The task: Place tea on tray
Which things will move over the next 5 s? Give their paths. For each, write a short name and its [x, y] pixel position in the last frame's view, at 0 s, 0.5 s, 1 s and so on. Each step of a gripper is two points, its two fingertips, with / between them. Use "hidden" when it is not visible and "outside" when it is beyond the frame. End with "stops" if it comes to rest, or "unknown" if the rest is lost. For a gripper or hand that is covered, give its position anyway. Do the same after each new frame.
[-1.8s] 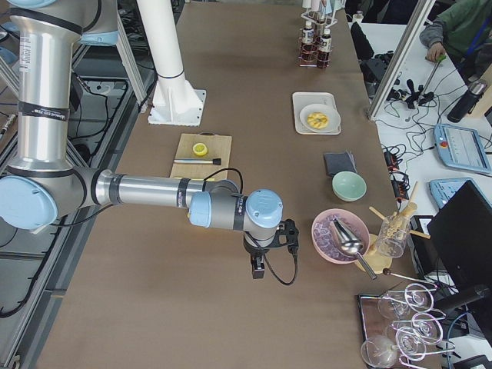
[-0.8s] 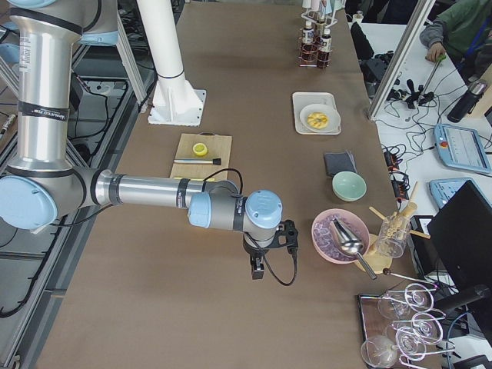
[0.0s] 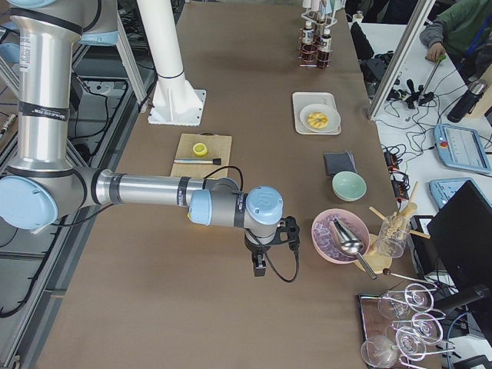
robot's left gripper: outside outside outside outside outside [292, 7]/[289, 11] [299, 13]/[296, 20] [307, 18]/[305, 24] [310, 19]/[308, 26] stops
robot's right gripper: [253, 243]/[256, 270] [265, 227]/[271, 254] [271, 218]/[279, 245] [283, 206]/[292, 232] [297, 169]/[304, 192] [296, 132]/[304, 151] [294, 127]/[303, 146] stops

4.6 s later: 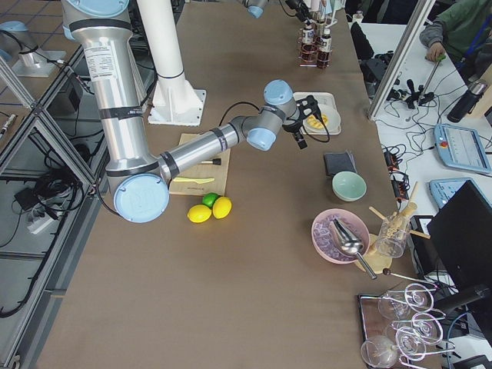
dark tea bottle with white label: [307, 42] [307, 42] [307, 42] [307, 40] [308, 31] [308, 22] [304, 17] [298, 18] [292, 39] hidden hidden
robot's left gripper: [310, 20]/[308, 26] [309, 22]/[308, 27] [308, 24]/[307, 28] [307, 24]/[307, 27] [308, 20]/[308, 23] [311, 1]/[310, 4] outside outside [294, 27]/[293, 30] [285, 53]/[283, 56] [273, 67]/[271, 71]
robot's right gripper: [295, 127]/[303, 145] [295, 128]/[303, 146] [295, 127]/[303, 145] [295, 127]/[303, 145] [294, 127]/[303, 145] [294, 127]/[303, 145] [294, 127]/[303, 145] [294, 123]/[303, 141] [294, 103]/[304, 120] [291, 93]/[302, 108] [290, 93]/[301, 107]

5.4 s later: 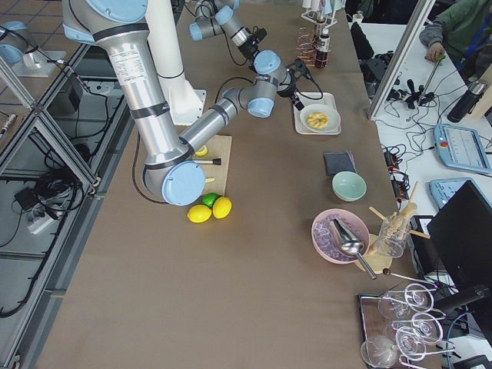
robot's left gripper: [270, 73]/[268, 76] [269, 76]/[267, 80] [270, 76]/[266, 81] [271, 63]/[263, 72] [277, 46]/[271, 51] [282, 29]/[276, 34] stops
robot's right gripper: [290, 93]/[301, 108] [290, 93]/[300, 108] [289, 93]/[300, 108] [289, 91]/[300, 106] [286, 75]/[296, 90] [279, 68]/[288, 82] [271, 72]/[278, 83] [266, 74]/[274, 85] [267, 77]/[273, 86] stops

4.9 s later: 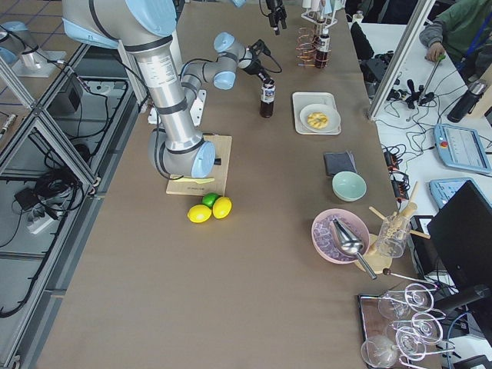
dark tea bottle with white label: [267, 100] [276, 90] [288, 81] [301, 76] [306, 80] [311, 84] stops
robot's left gripper: [284, 30]/[277, 35] [284, 30]/[277, 35] [284, 26]/[278, 31] [284, 10]/[278, 14] [285, 2]/[279, 7] [285, 2]/[279, 6] [285, 2]/[279, 6] outside outside outside outside
robot's right gripper: [269, 78]/[272, 83] [272, 72]/[275, 77] [293, 59]/[296, 63] [309, 54]/[311, 58] [317, 64]/[319, 68] [317, 68]/[319, 72] [317, 63]/[321, 72] [321, 83]/[326, 97] [314, 136]/[319, 154] [279, 209]/[285, 230] [265, 247]/[267, 273]

